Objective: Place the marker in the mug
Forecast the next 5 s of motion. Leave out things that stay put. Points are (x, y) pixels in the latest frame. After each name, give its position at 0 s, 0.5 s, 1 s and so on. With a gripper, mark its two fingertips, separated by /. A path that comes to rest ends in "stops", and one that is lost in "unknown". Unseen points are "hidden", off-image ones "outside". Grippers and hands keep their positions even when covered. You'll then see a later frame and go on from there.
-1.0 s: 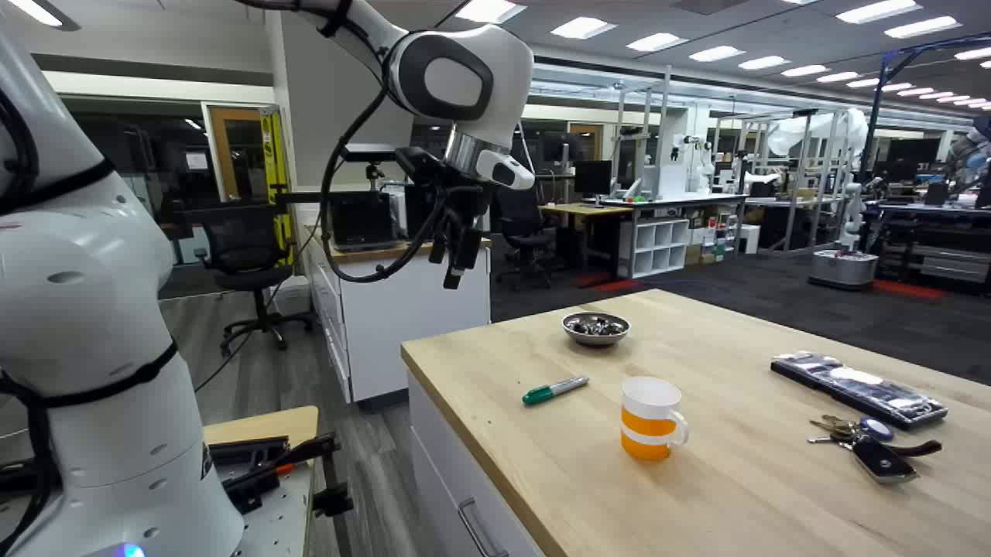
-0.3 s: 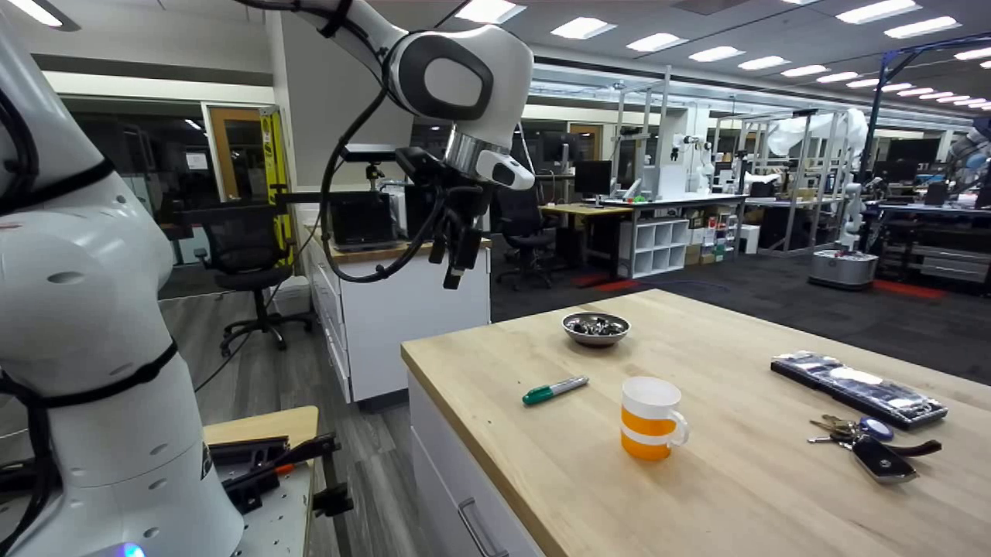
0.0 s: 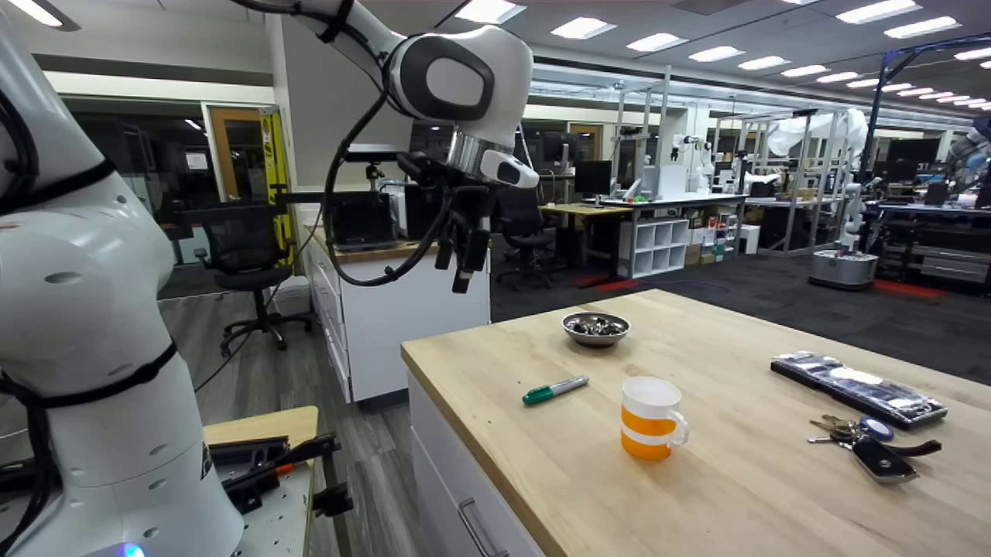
green-capped marker: (554, 390) (554, 390) (554, 390) (554, 390) (554, 390) (554, 390) (554, 390) (554, 389) (552, 389) (551, 388) (540, 371)
black two-finger gripper: (441, 268)/(460, 291) (474, 286)/(501, 305) (500, 313)/(536, 328) (515, 333)/(552, 352) (520, 348)/(557, 369) (520, 360)/(557, 382) (520, 371)/(557, 394) (526, 377)/(556, 397) (533, 381)/(554, 397) (540, 385)/(551, 396) (531, 371)/(540, 380)

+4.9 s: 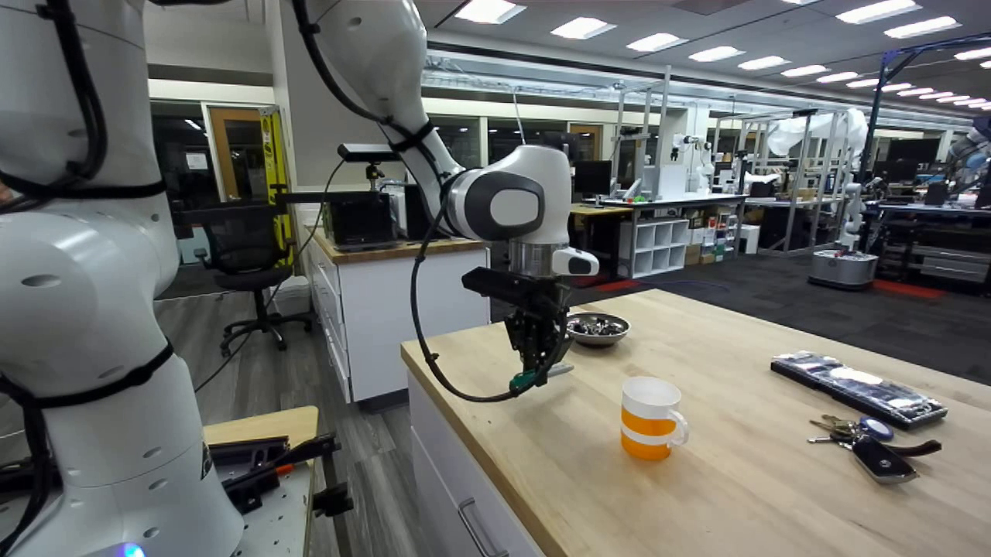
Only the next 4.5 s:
green-capped marker: (540, 376) (540, 339) (559, 317) (577, 318) (589, 329) (606, 340) (621, 355) (635, 370) (645, 388) (646, 407)
black two-finger gripper: (531, 376)/(540, 385) (531, 337)/(540, 348) (550, 314)/(557, 325) (571, 315)/(578, 325) (583, 323)/(590, 334) (600, 331)/(611, 343) (610, 346)/(626, 358) (620, 361)/(640, 373) (623, 370)/(653, 382) (618, 370)/(663, 382)

